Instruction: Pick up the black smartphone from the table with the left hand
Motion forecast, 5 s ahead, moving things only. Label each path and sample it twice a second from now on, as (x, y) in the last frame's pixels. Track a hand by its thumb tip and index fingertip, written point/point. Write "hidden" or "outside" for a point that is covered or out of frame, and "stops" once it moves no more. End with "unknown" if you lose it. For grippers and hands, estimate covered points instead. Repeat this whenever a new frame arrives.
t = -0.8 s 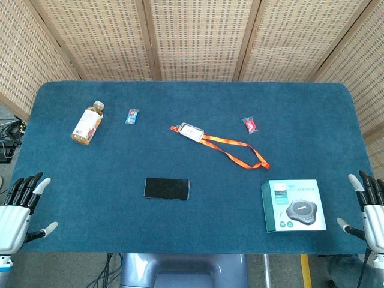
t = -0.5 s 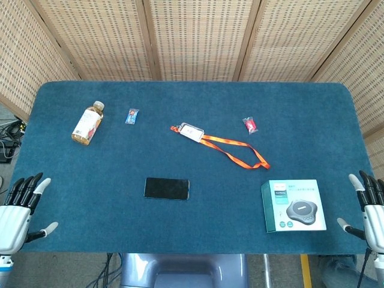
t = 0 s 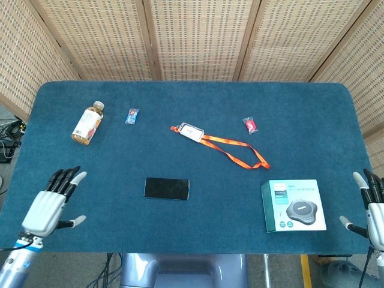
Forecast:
black smartphone with blue back: (167, 189) (167, 189) (167, 189) (167, 189) (167, 189) (165, 188) (167, 183) (173, 176) (161, 174) (141, 178) (135, 182)
left robot hand: (85, 217)/(86, 173) (139, 204)/(150, 166) (167, 203)/(178, 171) (173, 204)/(182, 174) (174, 204)/(182, 177) (172, 200)/(179, 177) (173, 195)/(179, 172) (173, 187)/(175, 161) (160, 184)/(159, 159) (141, 188)/(129, 152) (117, 191)/(99, 149)
right robot hand: (341, 217)/(354, 173) (341, 215)/(355, 171) (343, 214)/(357, 171) (345, 214)/(359, 170) (346, 213)/(361, 170) (346, 213)/(362, 170) (345, 214)/(361, 170) (344, 214)/(359, 170) (343, 215)/(357, 171) stops

